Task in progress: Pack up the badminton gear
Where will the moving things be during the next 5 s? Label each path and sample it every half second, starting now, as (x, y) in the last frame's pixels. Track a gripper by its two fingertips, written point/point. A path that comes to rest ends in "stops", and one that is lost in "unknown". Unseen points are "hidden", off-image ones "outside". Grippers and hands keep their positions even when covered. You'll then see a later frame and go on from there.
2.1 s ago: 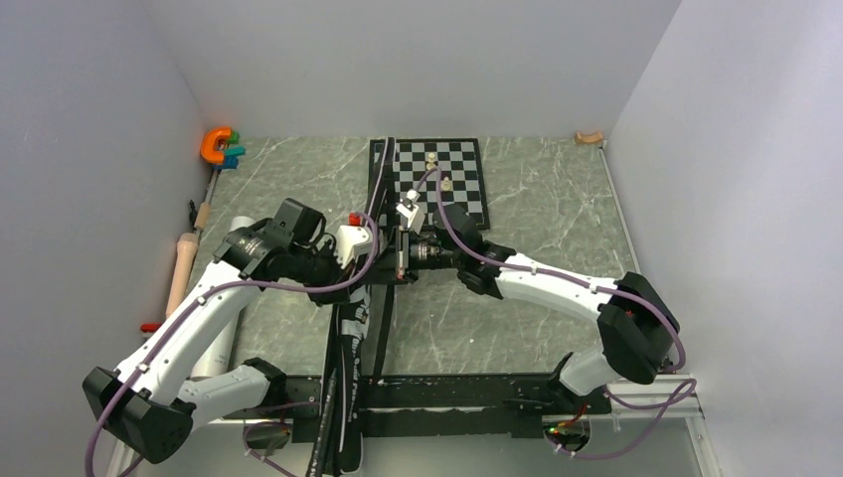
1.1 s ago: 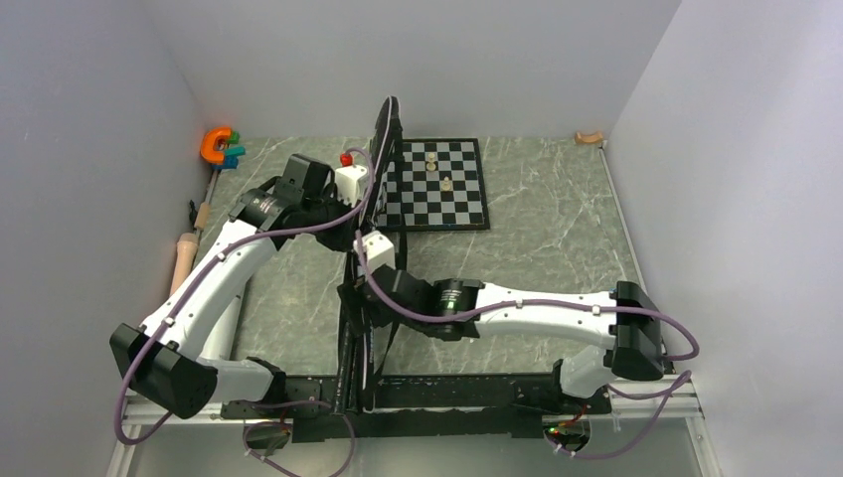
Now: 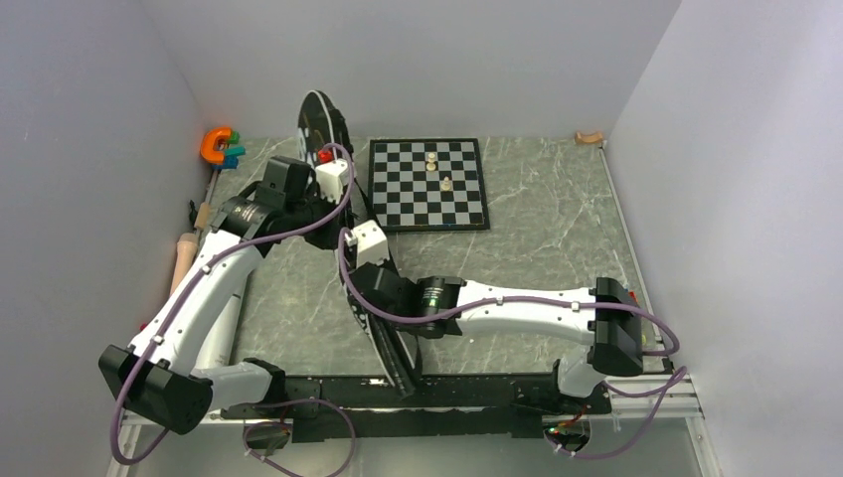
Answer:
black racket bag: (350, 235) (350, 237) (358, 250) (356, 253) (356, 253) (356, 260) (351, 270) stops
robot's left gripper: (352, 240)/(352, 240) (322, 219)/(345, 235) (323, 241)/(330, 279) (335, 230)/(333, 266) (339, 244)/(339, 248) (334, 248)/(334, 248) (332, 251)/(332, 251) (342, 255)/(342, 255) (347, 258)/(347, 258) stops
robot's right gripper: (362, 280)/(363, 280) (421, 287)/(421, 286) (423, 283)/(423, 283) (423, 285)/(423, 284) (424, 286)/(425, 285) (423, 280)/(430, 272) (427, 234)/(453, 216) (391, 293)/(408, 286) (375, 270)/(383, 272) (375, 261)/(380, 263) (373, 262)/(375, 263)

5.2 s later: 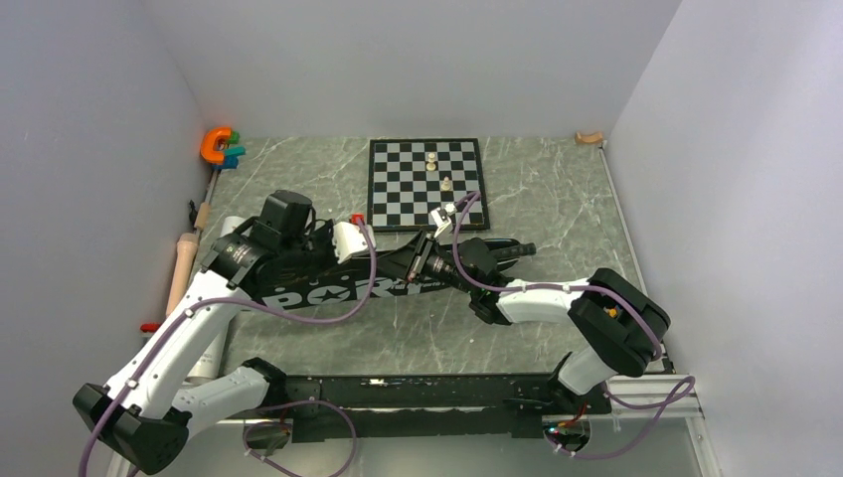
black racket bag: (356, 274) (356, 275) (358, 279) (358, 281) (358, 284) (358, 288) (358, 293) (363, 302) (373, 311) stops
robot's left gripper: (347, 259)/(347, 259) (348, 261)/(348, 261) (351, 263)/(351, 263) (352, 264)/(352, 264) (351, 268)/(351, 268) (354, 276)/(354, 276) (354, 281)/(354, 281) (350, 289)/(350, 289) (378, 281)/(367, 329) (398, 293)/(386, 337) (408, 298)/(404, 319)
robot's right gripper: (372, 261)/(374, 262) (374, 261)/(374, 261) (413, 260)/(413, 260) (457, 257)/(457, 257) (456, 256)/(470, 253) (433, 297)/(449, 273) (430, 299)/(442, 277) (433, 297)/(434, 296) (418, 320)/(419, 319) (413, 315)/(414, 314) (417, 310)/(418, 309)

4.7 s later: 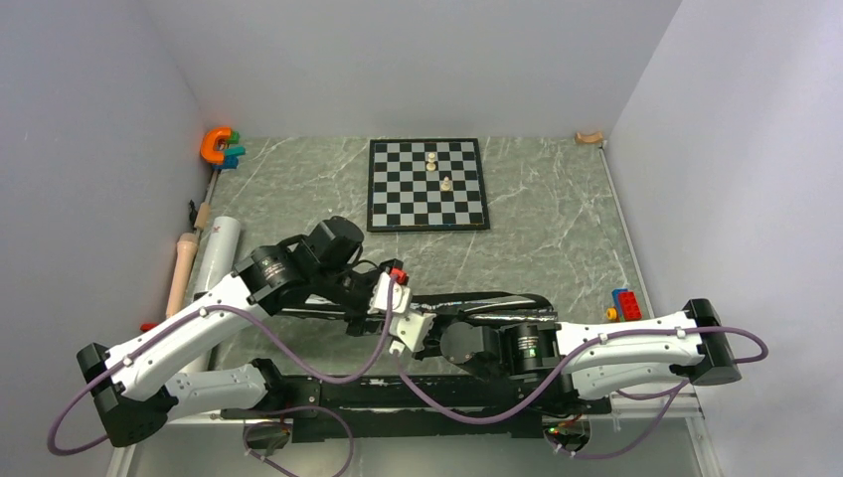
black racket bag: (377, 310) (374, 307) (377, 310) (377, 305) (377, 302) (357, 289) (352, 276) (350, 271) stops
robot's left gripper: (403, 298)/(394, 334) (410, 296)/(405, 321) (394, 296)/(387, 337) (394, 303)/(392, 320) (394, 308)/(394, 309) (389, 295)/(389, 295) (381, 278)/(381, 278) (371, 271)/(371, 272) stops
robot's right gripper: (415, 311)/(415, 310) (418, 311)/(418, 310) (416, 311)/(416, 310) (416, 309)/(416, 308) (415, 310)/(417, 305) (474, 249)/(483, 243) (562, 235)/(562, 235) (535, 155)/(538, 156) (561, 170)/(561, 170) (544, 217)/(544, 217) (539, 228)/(539, 228)

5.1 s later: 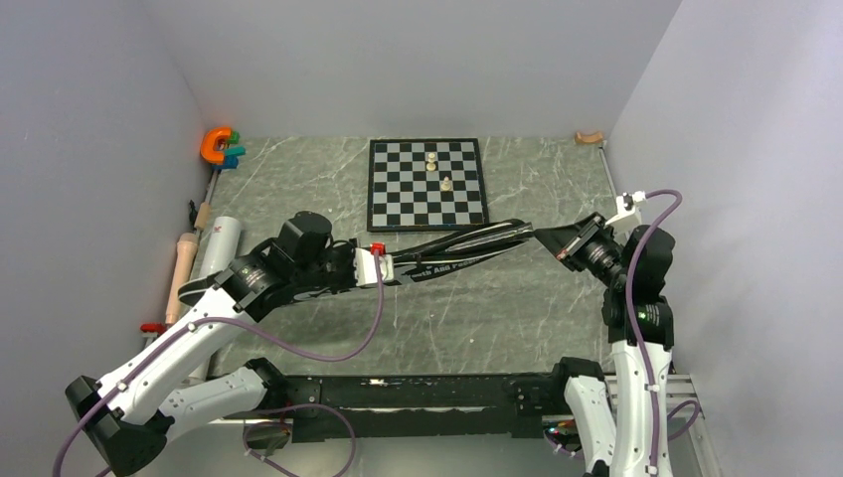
robot's right gripper: (536, 230)/(536, 230) (527, 233)/(527, 233) (509, 242)/(510, 242) (551, 226)/(556, 229) (530, 223)/(530, 223) (508, 229)/(508, 229) (528, 220)/(537, 223) (505, 234)/(508, 235) (498, 243)/(500, 244) (509, 240)/(518, 241) (479, 231)/(487, 230)

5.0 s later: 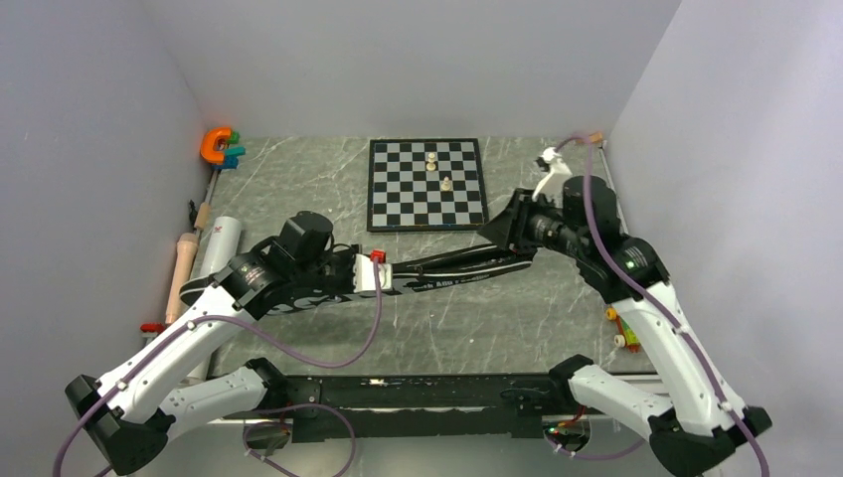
robot's right gripper: (480, 230)/(489, 230) (433, 275)/(438, 273) (447, 286)/(452, 284) (489, 249)/(500, 248) (429, 261)/(447, 256) (416, 272)/(429, 269) (421, 271)/(423, 271) (423, 270)/(423, 270) (419, 269)/(432, 267) (414, 272)/(428, 269) (409, 283)/(419, 280)

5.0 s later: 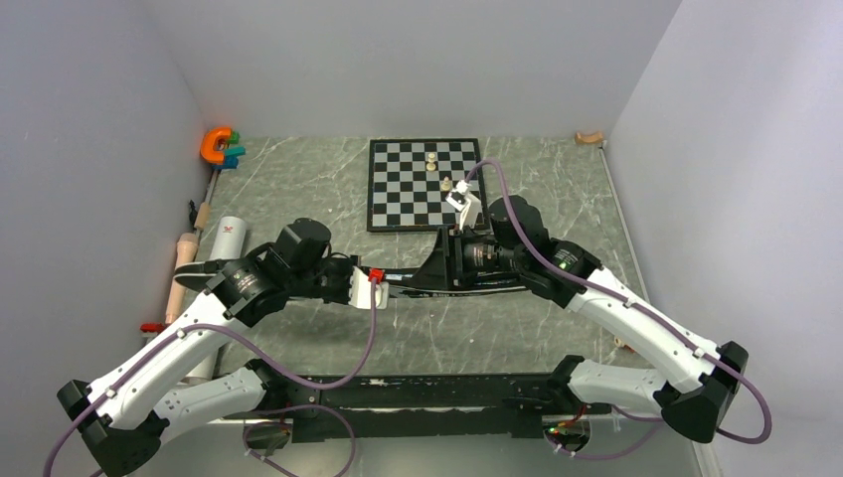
black racket bag: (353, 281) (353, 279) (352, 252) (349, 250) (349, 250) (349, 250) (348, 251) (353, 252) (356, 254) stops
robot's left gripper: (372, 280)/(372, 280) (372, 279)/(372, 279) (369, 247)/(369, 248) (369, 244)/(370, 244) (370, 245)/(370, 245) (370, 245)/(370, 246) (369, 247)/(369, 248) (374, 247)/(374, 248) (374, 249)/(375, 250) stops
robot's right gripper: (410, 282)/(420, 279) (412, 290)/(420, 285) (439, 266)/(449, 264) (422, 255)/(428, 256) (417, 245)/(422, 245) (409, 243)/(413, 244) (408, 241)/(408, 241) (428, 241)/(428, 241) (447, 242)/(447, 242) (466, 246)/(466, 246) (493, 244)/(493, 244)

